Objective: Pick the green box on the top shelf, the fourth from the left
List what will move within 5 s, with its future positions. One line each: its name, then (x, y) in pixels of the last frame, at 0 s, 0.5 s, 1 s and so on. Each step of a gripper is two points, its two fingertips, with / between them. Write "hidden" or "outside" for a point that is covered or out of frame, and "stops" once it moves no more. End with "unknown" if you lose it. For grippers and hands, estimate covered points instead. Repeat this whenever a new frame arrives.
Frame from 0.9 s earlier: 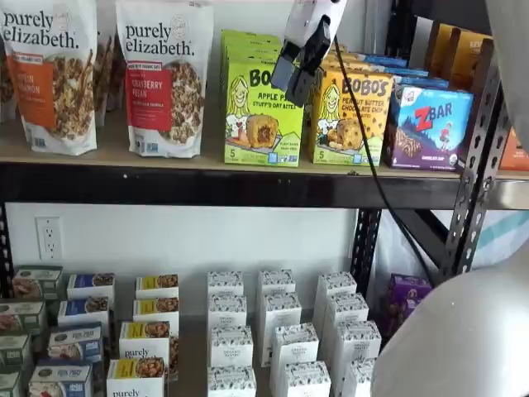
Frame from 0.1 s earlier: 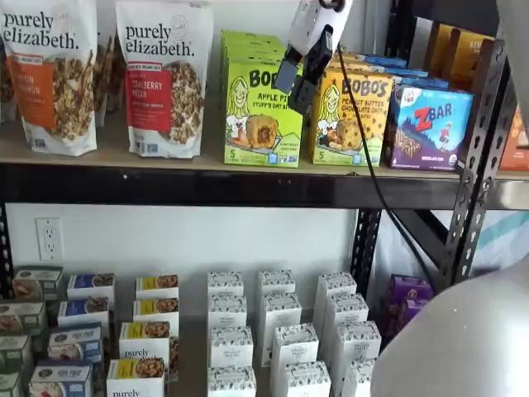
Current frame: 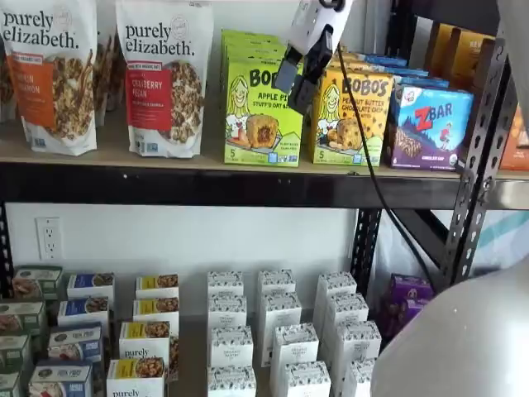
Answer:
robot gripper: (282, 89)/(298, 111) (274, 79)/(283, 108) (269, 68)/(275, 99) (261, 55)/(266, 85) (256, 46)/(260, 75) (257, 45)/(260, 74) (263, 52)/(268, 79) (268, 58)/(275, 85) (273, 64)/(280, 92) (275, 67)/(283, 97) (275, 67)/(282, 98)

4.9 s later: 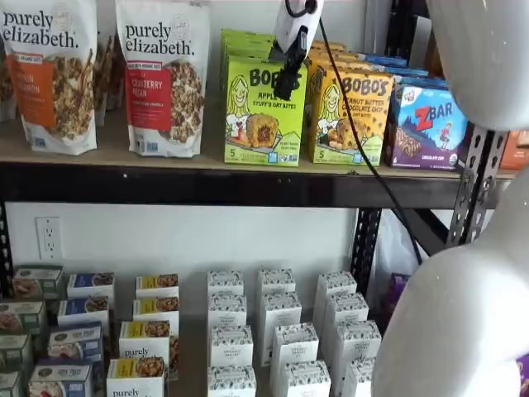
green Bobo's apple pie box: (264, 112) (264, 112) (265, 112) (265, 112) (265, 112) (265, 112) (265, 111) (264, 110) (265, 108) (272, 107) (282, 110)
robot gripper: (274, 67)/(282, 98) (275, 68)/(283, 98) (276, 68)/(283, 98) (277, 69)/(283, 99) (278, 69)/(283, 99) (279, 73)/(283, 98) (279, 81)/(281, 98) (278, 85)/(280, 97) (279, 84)/(280, 94) (286, 83)/(287, 93) (296, 83)/(298, 93)

